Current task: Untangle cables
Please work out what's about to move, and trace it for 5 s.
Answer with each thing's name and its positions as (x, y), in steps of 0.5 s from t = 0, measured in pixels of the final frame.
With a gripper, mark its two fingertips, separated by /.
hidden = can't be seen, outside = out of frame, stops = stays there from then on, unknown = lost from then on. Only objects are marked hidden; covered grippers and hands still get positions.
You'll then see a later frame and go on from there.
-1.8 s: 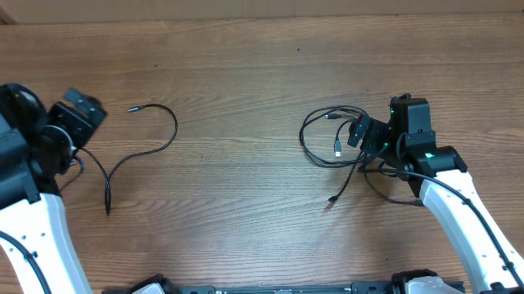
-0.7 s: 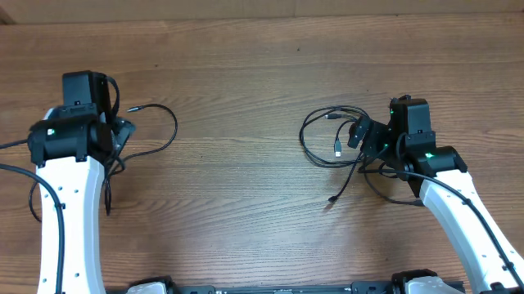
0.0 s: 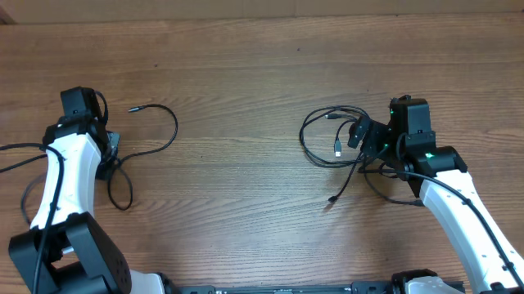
black cable with silver plugs: (106, 167) (97, 162) (74, 170) (88, 161) (88, 163) (88, 157) (98, 131) (131, 102) (170, 127) (180, 135) (172, 137)
robot's left gripper: (102, 163)/(102, 162) outside (4, 180)/(3, 179) (82, 131)/(82, 125) (78, 179)/(78, 177) (63, 166)/(63, 166) (90, 81)/(90, 81) (152, 64)/(152, 64) (171, 108)/(172, 108) (210, 128)/(210, 128) (196, 117)/(205, 115)

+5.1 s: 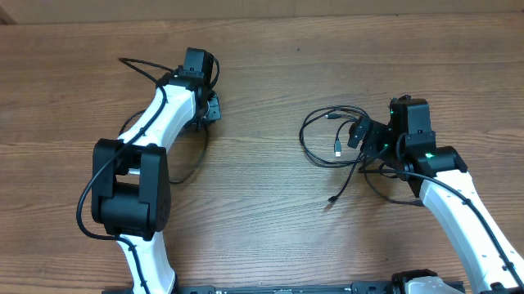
black cable with silver plugs: (170, 137) (178, 137) (172, 137) (129, 159) (83, 197) (54, 211) (52, 210) (56, 208) (56, 209) (52, 210) (44, 212)
robot's left gripper: (197, 117)/(207, 115) (201, 110)/(218, 110) (211, 115)/(211, 115) (152, 138)/(152, 138) (83, 173)/(83, 173) (31, 197)/(31, 197) (41, 171)/(41, 171) (33, 200)/(50, 175) (39, 208)/(54, 176) (37, 203)/(46, 175) (34, 181)/(34, 181)

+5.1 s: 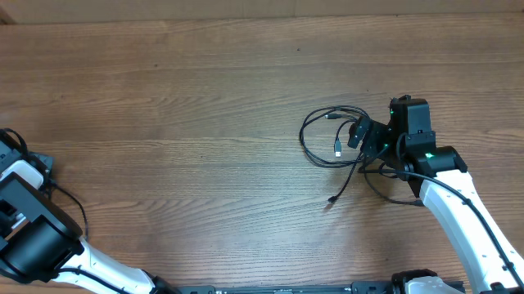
black cable with silver plugs: (43, 212) (39, 196) (47, 195) stops
robot's left gripper: (35, 177)/(35, 177) (22, 157)/(22, 156) (40, 190)/(38, 153) (40, 150)/(41, 109) (97, 116)/(118, 81) (148, 131)/(186, 112) (135, 191)/(180, 181) (144, 205)/(186, 193) stops
robot's right gripper: (354, 129)/(390, 143) (354, 129)/(390, 143) (354, 129)/(390, 143) (354, 129)/(390, 143) (354, 129)/(390, 142) (354, 129)/(390, 143) (354, 129)/(390, 142) (340, 130)/(374, 142) (305, 134)/(332, 134) (298, 119)/(316, 120) (298, 108)/(313, 114)

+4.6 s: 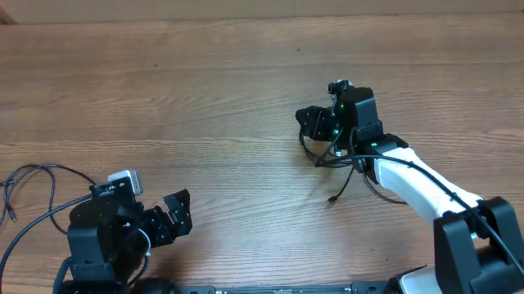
black cable with black plugs: (348, 154) (348, 154) (348, 153) (346, 152) (331, 150) (301, 147) (268, 114) (280, 121) (283, 127) (284, 130) (292, 133)
black cable with silver USB plug: (337, 143) (337, 144) (338, 145) (339, 145) (321, 149) (282, 156) (245, 132) (262, 140) (264, 146) (266, 148) (282, 156)
robot's left gripper: (144, 205)/(186, 193) (144, 205)/(186, 193) (144, 205)/(186, 193) (144, 205)/(186, 193) (144, 205)/(186, 193) (144, 205)/(186, 193) (144, 205)/(186, 193) (144, 205)/(186, 193) (133, 197)/(177, 185) (163, 175)/(200, 168) (208, 159)/(230, 150)
robot's right gripper: (299, 113)/(316, 115) (299, 110)/(315, 117) (297, 107)/(311, 115) (287, 115)/(300, 121) (281, 133)/(281, 133) (272, 125)/(272, 125) (282, 75)/(282, 75) (296, 82)/(296, 82) (302, 94)/(302, 94) (305, 102)/(305, 102) (304, 108)/(304, 108)

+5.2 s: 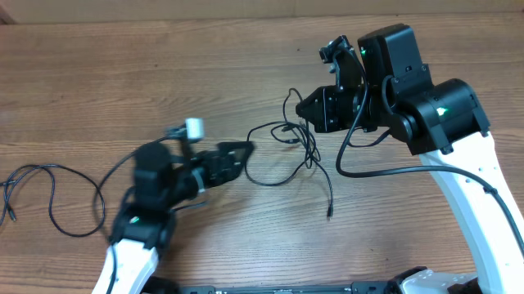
black cable with black plugs: (296, 135) (285, 145) (291, 147) (293, 147) (291, 145) (282, 140) (277, 136) stops
black cable with silver USB plug: (290, 159) (277, 170) (270, 186) (264, 187) (261, 174) (255, 148) (257, 143) (278, 156) (283, 159) (283, 159) (279, 154)
robot's left gripper: (233, 153)/(254, 145) (278, 158)/(298, 141) (266, 164)/(281, 151) (263, 161)/(274, 152) (270, 147)/(275, 143) (263, 125)/(265, 124) (269, 127)/(270, 127) (266, 149)/(278, 155) (231, 152)/(251, 143) (260, 161)/(276, 149) (273, 149)/(273, 149)
robot's right gripper: (300, 110)/(300, 110) (294, 119)/(294, 119) (335, 91)/(335, 91) (418, 72)/(428, 76) (376, 102)/(397, 111) (341, 134)/(364, 145) (320, 141)/(341, 153) (310, 124)/(327, 134) (313, 127)/(331, 138) (318, 132)/(338, 144) (318, 134)/(338, 146)

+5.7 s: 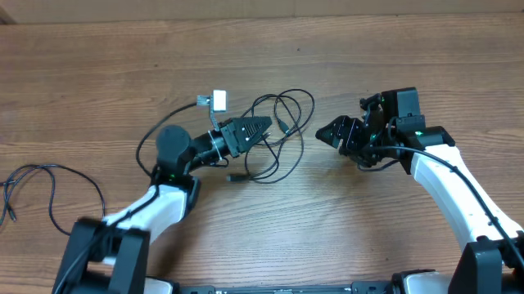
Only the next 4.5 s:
black cable with black plugs: (277, 131) (267, 134) (258, 134) (248, 123) (209, 97) (157, 92) (79, 95) (62, 98) (45, 102) (59, 94)
black cable with silver USB plug: (270, 143) (264, 146) (256, 149) (271, 147) (332, 142) (346, 147) (357, 144) stops
robot's left gripper: (271, 122)/(271, 122) (268, 113)/(268, 113) (269, 106)/(269, 107) (236, 87)/(237, 87) (134, 54)/(135, 54) (52, 52)/(52, 52) (32, 57)/(32, 56) outside outside (25, 49)/(25, 49)
robot's right gripper: (318, 135)/(339, 147) (307, 120)/(328, 128) (282, 131)/(300, 140) (301, 138)/(301, 138) (363, 146)/(363, 146) (393, 157)/(393, 157) (398, 158)/(398, 158) (374, 143)/(394, 164) (369, 138)/(394, 165) (369, 138)/(394, 165)

